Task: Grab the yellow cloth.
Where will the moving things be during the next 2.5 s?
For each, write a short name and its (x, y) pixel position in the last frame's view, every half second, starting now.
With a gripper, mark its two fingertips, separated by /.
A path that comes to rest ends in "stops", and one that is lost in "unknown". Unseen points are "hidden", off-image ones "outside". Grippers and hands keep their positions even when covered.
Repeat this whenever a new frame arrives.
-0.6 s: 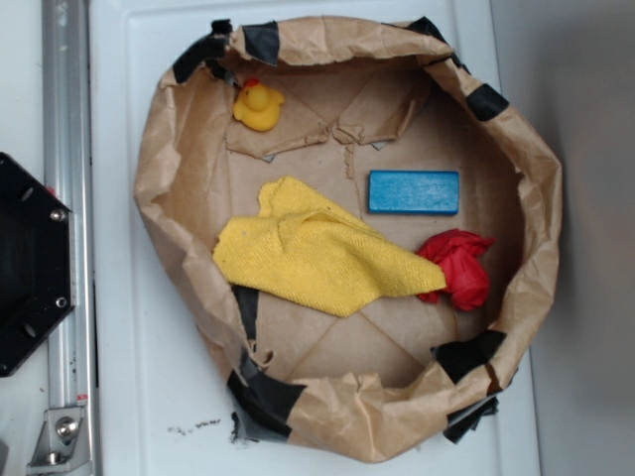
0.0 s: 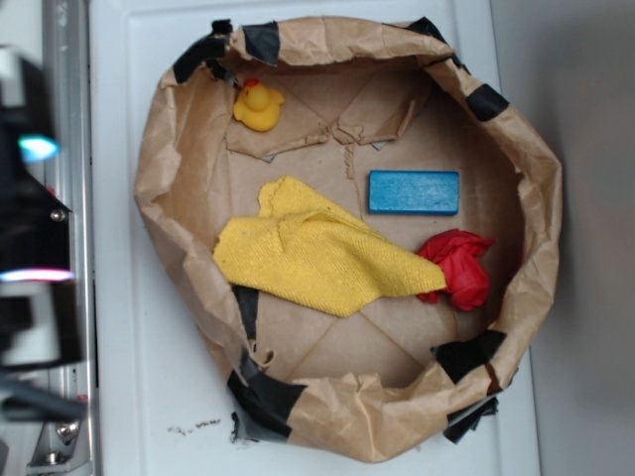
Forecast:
yellow cloth: (316, 252) (316, 252) (316, 252) hidden hidden (329, 190)
black robot gripper: outside (253, 178)/(372, 203) (264, 208)/(372, 233) (298, 248)/(357, 261) (323, 215)/(356, 222) (339, 175)/(359, 178)

